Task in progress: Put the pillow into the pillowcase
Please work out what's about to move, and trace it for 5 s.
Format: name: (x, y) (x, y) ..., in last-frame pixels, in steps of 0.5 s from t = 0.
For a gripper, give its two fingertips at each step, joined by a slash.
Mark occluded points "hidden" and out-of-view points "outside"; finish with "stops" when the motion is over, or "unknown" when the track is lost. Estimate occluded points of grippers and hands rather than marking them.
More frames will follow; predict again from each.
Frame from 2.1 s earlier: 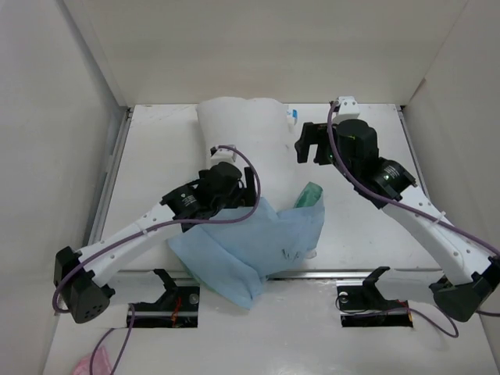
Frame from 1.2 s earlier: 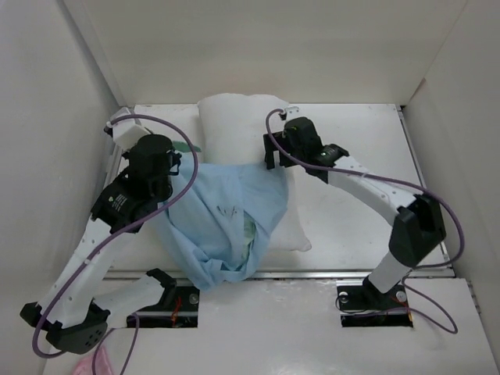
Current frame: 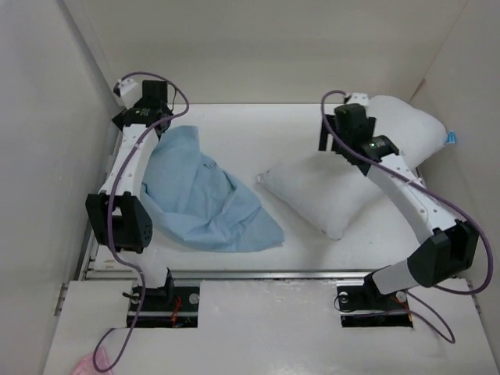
white pillow: (359, 162) (360, 168) (360, 170) (360, 170) (362, 170) (365, 170) (365, 170) (365, 170) (365, 170) (364, 169) (351, 165)
light blue pillowcase: (202, 198) (200, 198) (193, 156) (183, 92) (186, 114) (197, 177) (194, 177) (194, 177) (194, 177) (191, 174) (187, 171)
robot's left gripper: (134, 138)/(157, 119) (144, 224)/(161, 199) (159, 212)/(160, 211) (101, 69)/(102, 68) (110, 87)/(111, 86) (128, 186)/(143, 160) (199, 170)/(225, 162) (210, 176)/(235, 172) (209, 187)/(225, 185) (208, 177)/(210, 177) (205, 160)/(207, 160)
robot's right gripper: (327, 141)/(356, 143) (254, 210)/(275, 194) (258, 233)/(267, 224) (261, 82)/(261, 82) (265, 83)/(265, 83) (255, 195)/(274, 178) (311, 175)/(339, 168) (327, 185)/(356, 184) (329, 182)/(357, 183) (342, 178)/(342, 178) (343, 157)/(343, 157)

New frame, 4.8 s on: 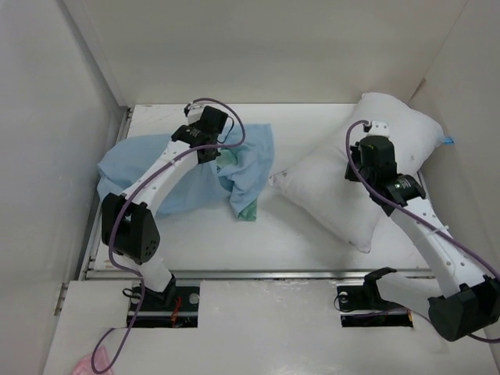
white pillow: (362, 166) (340, 157) (338, 145) (345, 142) (349, 150) (351, 150) (351, 150) (333, 158) (312, 142) stops
light blue pillowcase: (187, 169) (185, 172) (185, 172) (185, 173) (185, 173) (185, 173) (184, 173) (181, 173) (177, 172) stops
robot's left gripper: (203, 157)/(205, 157) (203, 171)/(212, 169) (203, 160)/(229, 158) (207, 166)/(217, 166) (207, 151)/(225, 151) (208, 162)/(229, 164) (209, 159)/(210, 159) (207, 123)/(208, 123) (214, 138)/(216, 138) (207, 131)/(209, 131) (205, 129)/(207, 129)
robot's right gripper: (349, 164)/(349, 164) (311, 131)/(311, 131) (312, 136)/(312, 136) (312, 136)/(312, 136) (329, 143)/(329, 143) (329, 146)/(329, 146) (327, 146)/(327, 146) (315, 145)/(315, 145) (276, 125)/(276, 125) (286, 134)/(286, 134) (287, 132)/(287, 132)

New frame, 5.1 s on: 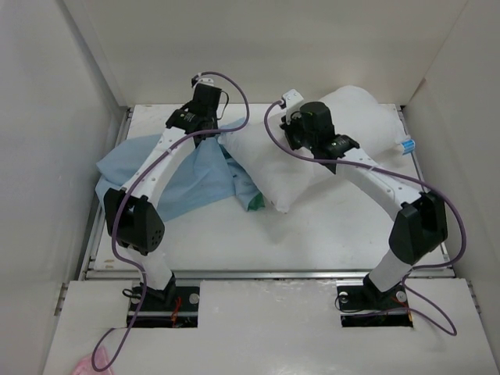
white pillow: (311, 145) (307, 132) (299, 126) (290, 126) (288, 134) (290, 137) (297, 127) (278, 141) (274, 148) (273, 149) (276, 151)
light blue pillowcase: (177, 172) (178, 172) (177, 173) (172, 174) (160, 173) (161, 170) (171, 166) (164, 182) (164, 195) (164, 196) (166, 199)
robot's left gripper: (205, 129)/(207, 129) (214, 129)/(216, 129) (219, 130)/(221, 130) (218, 133)/(219, 133) (185, 145)/(186, 145) (187, 143)/(188, 142) (197, 141)/(199, 141) (196, 137)/(198, 137) (151, 157)/(180, 142) (176, 172)/(198, 163) (190, 175)/(191, 175)
robot's right gripper: (287, 132)/(287, 132) (266, 122)/(266, 122) (263, 85)/(263, 85) (226, 109)/(241, 108) (238, 147)/(255, 124) (221, 165)/(221, 165) (219, 112)/(219, 112) (210, 183)/(210, 183) (228, 192)/(244, 177) (221, 129)/(244, 114) (207, 152)/(211, 146)

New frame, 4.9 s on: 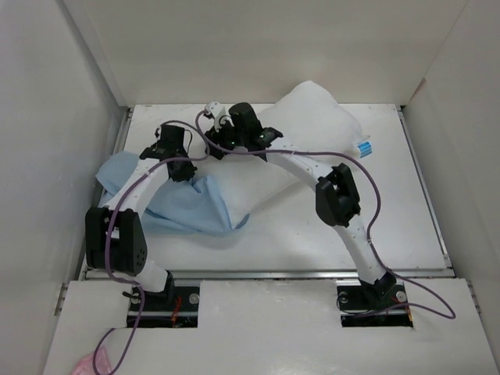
white pillow: (273, 152) (289, 150) (309, 154) (321, 159) (311, 175) (300, 195) (277, 191) (285, 180) (324, 177) (344, 181) (345, 184)
light blue pillowcase: (164, 198) (178, 205) (182, 204) (179, 201) (165, 201) (155, 197) (148, 200) (154, 208) (171, 205) (180, 195) (180, 195)
robot's left gripper: (190, 176)/(191, 175) (185, 171)/(200, 165) (229, 185)/(253, 183) (226, 175)/(228, 175) (204, 146)/(206, 146) (208, 126)/(209, 126) (213, 121)/(215, 120) (216, 134)/(225, 133) (193, 180)/(216, 172) (206, 168)/(231, 162) (218, 184)/(219, 184)
robot's right gripper: (206, 153)/(213, 143) (247, 142)/(247, 142) (263, 142)/(263, 142) (268, 146)/(268, 146) (252, 164)/(252, 164) (232, 183)/(232, 183) (205, 179)/(205, 179) (228, 163)/(228, 163) (298, 141)/(298, 141) (293, 150)/(293, 150) (292, 152)/(292, 152)

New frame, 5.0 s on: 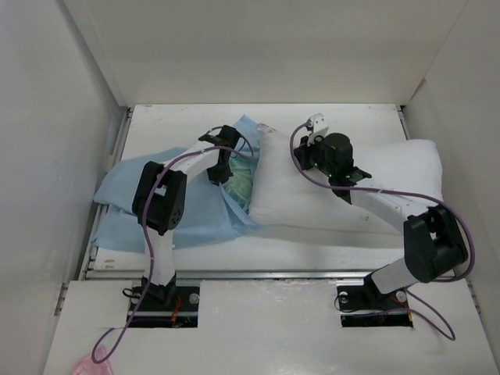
white pillow: (345, 184) (317, 192) (301, 200) (284, 207) (280, 195) (305, 168) (311, 164) (311, 164) (311, 164) (310, 168) (322, 187)
light blue pillowcase: (180, 195) (169, 192) (166, 190) (162, 189) (163, 188) (177, 191) (181, 194) (184, 191) (183, 191) (180, 182) (200, 150)
robot's left gripper: (218, 184)/(219, 184) (214, 150)/(215, 150) (198, 140)/(200, 140) (198, 133)/(200, 133) (217, 137)/(218, 137) (225, 156)/(227, 155) (228, 174)/(240, 172) (188, 151)/(219, 141) (216, 125)/(242, 122) (238, 127)/(240, 127) (271, 106)/(289, 111)
robot's right gripper: (292, 152)/(292, 152) (254, 169)/(254, 169) (233, 179)/(233, 179) (222, 184)/(222, 184) (217, 172)/(217, 172) (253, 123)/(253, 123) (241, 128)/(259, 126) (265, 153)/(285, 137) (262, 171)/(281, 154) (264, 163)/(264, 163) (259, 163)/(259, 163)

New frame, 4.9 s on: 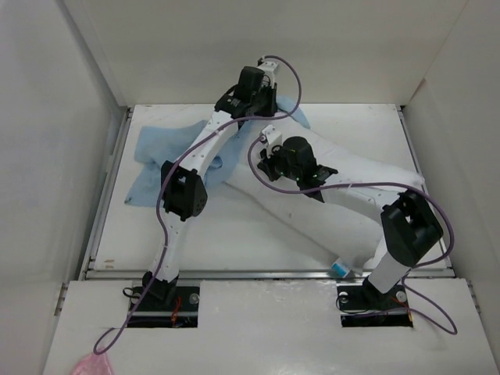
white pillow: (322, 188) (320, 181) (319, 180) (314, 176) (315, 175) (303, 171) (296, 175) (289, 184) stops
light blue pillowcase: (199, 152) (202, 141) (204, 138) (205, 135) (204, 136) (186, 148) (177, 160) (173, 171) stops
robot's left gripper: (274, 108)/(278, 109) (226, 115)/(256, 114) (186, 196)/(213, 184) (199, 183)/(223, 172) (217, 157)/(218, 156) (240, 154)/(241, 154) (255, 206)/(257, 206) (232, 187)/(263, 186) (194, 152)/(225, 143) (186, 161)/(201, 157) (200, 152)/(201, 152)
robot's right gripper: (258, 165)/(258, 165) (263, 151)/(278, 140) (244, 174)/(259, 153) (259, 146)/(259, 146) (262, 143)/(262, 143) (252, 128)/(252, 128) (231, 147)/(231, 147) (238, 164)/(254, 153) (274, 162)/(295, 150) (259, 145)/(280, 129) (242, 149)/(245, 145)

